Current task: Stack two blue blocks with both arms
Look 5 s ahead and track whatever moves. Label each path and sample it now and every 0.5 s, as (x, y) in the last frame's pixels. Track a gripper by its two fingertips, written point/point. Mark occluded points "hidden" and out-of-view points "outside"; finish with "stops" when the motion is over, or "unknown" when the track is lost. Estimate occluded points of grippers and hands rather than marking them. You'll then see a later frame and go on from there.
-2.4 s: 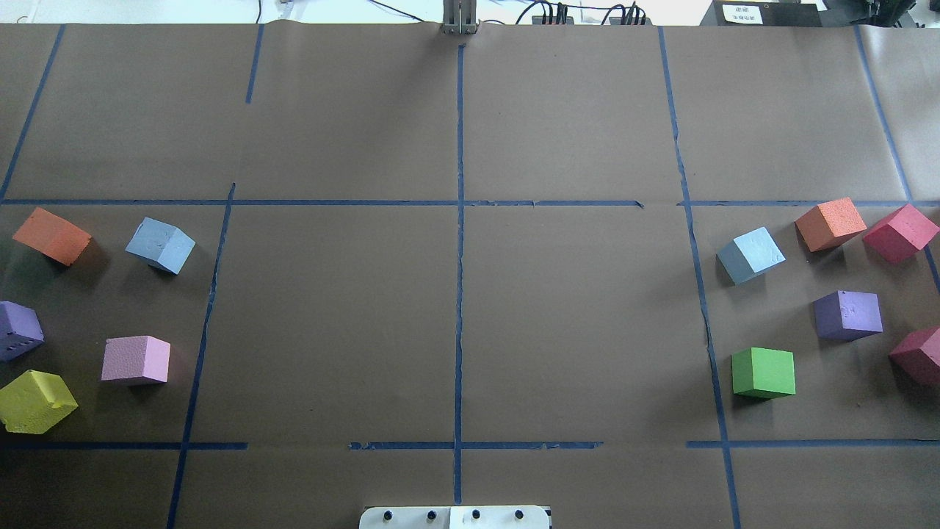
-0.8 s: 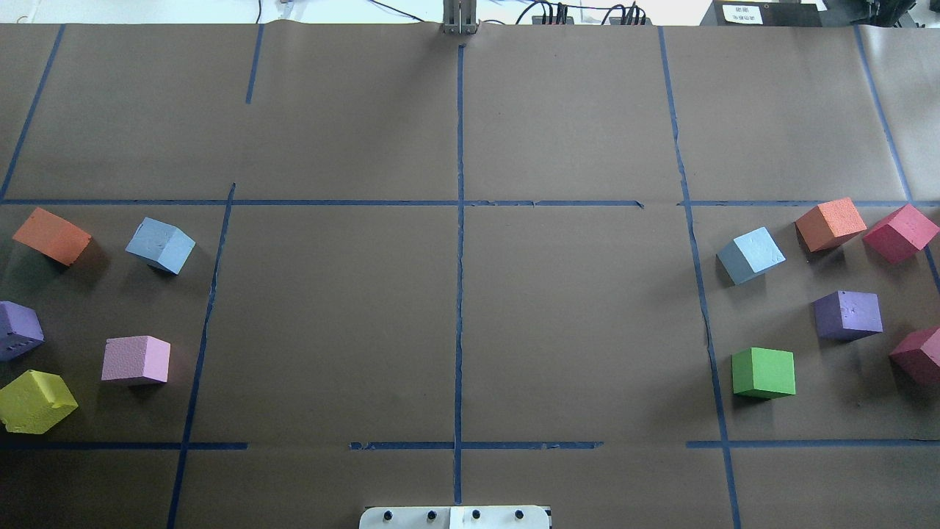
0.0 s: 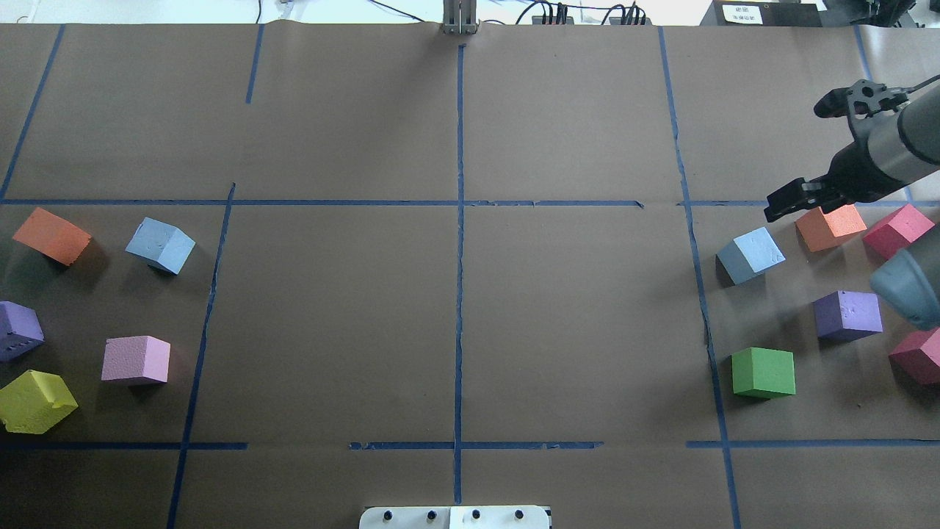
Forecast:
light blue block: (750, 256) (750, 256) (750, 256) (737, 253) (718, 249) (612, 235) (535, 229) (507, 237) (479, 244) (458, 250) (458, 250)
robot's left gripper: outside outside outside outside outside outside outside outside outside outside outside/(27, 225)
robot's right gripper: (759, 222)/(810, 213) (739, 243)/(785, 224) (738, 256)/(782, 236) (735, 266)/(776, 248) (683, 245)/(710, 236) (542, 225)/(575, 225) (469, 234)/(500, 239) (451, 248)/(481, 253) (432, 245)/(482, 249) (457, 222)/(515, 225) (577, 181)/(640, 190)

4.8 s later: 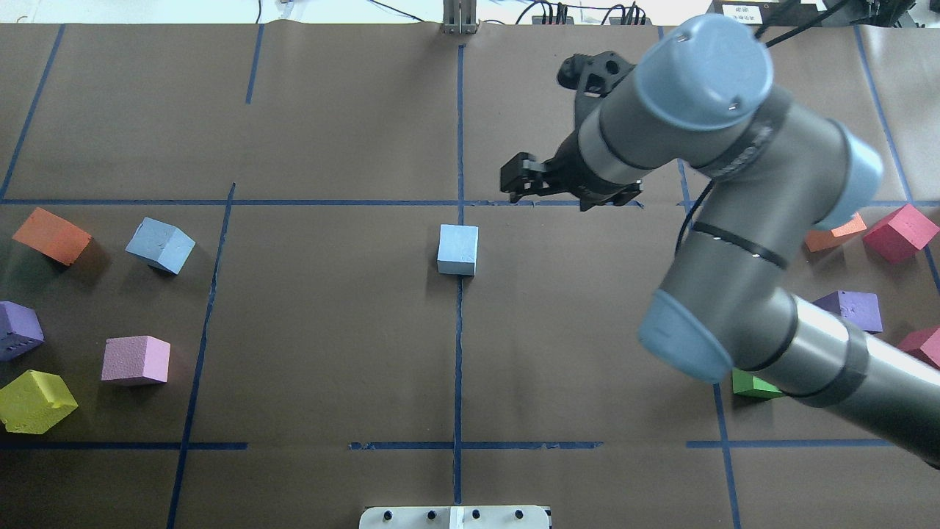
light blue block: (160, 245) (160, 245) (160, 245) (160, 245) (160, 245) (160, 246) (163, 247) (207, 234) (292, 221) (397, 228) (462, 240)
robot's left gripper: outside (51, 205)/(98, 227) (121, 224)/(169, 249) (132, 227)/(178, 252) (138, 226)/(185, 248) (145, 229)/(191, 251) (156, 240)/(192, 258) (188, 236)/(215, 245) (303, 220)/(334, 224) (414, 230)/(446, 231) (449, 243)/(481, 245)
robot's right gripper: (515, 198)/(578, 205) (657, 169)/(719, 176) (704, 173)/(765, 177) (707, 175)/(768, 178) (708, 175)/(768, 179) (708, 176)/(768, 179) (708, 176)/(769, 180) (711, 177)/(771, 180) (758, 180)/(818, 181) (797, 185)/(857, 182) (801, 187)/(861, 183)

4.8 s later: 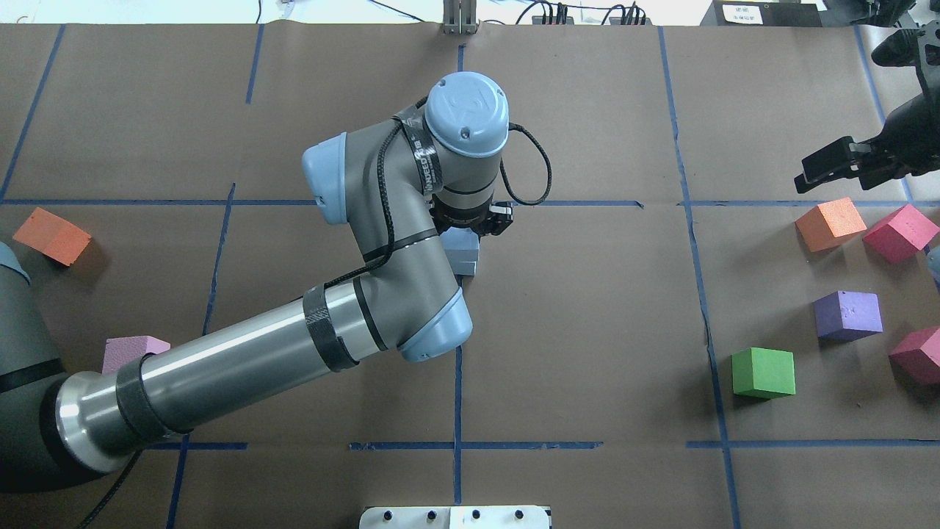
robot's left gripper: (444, 237)/(476, 238) (449, 243)/(480, 245) (447, 236)/(478, 239) (444, 236)/(475, 240) (440, 236)/(479, 241) (439, 226)/(494, 232) (423, 189)/(484, 193) (320, 163)/(385, 171) (89, 153)/(150, 172) outside outside
robot's right gripper: (800, 187)/(860, 183) (801, 187)/(862, 184) (801, 188)/(861, 184) (801, 188)/(861, 185) (801, 188)/(861, 185) (801, 189)/(861, 185) (801, 189)/(861, 186) (818, 179)/(880, 175) (910, 159)/outside outside outside

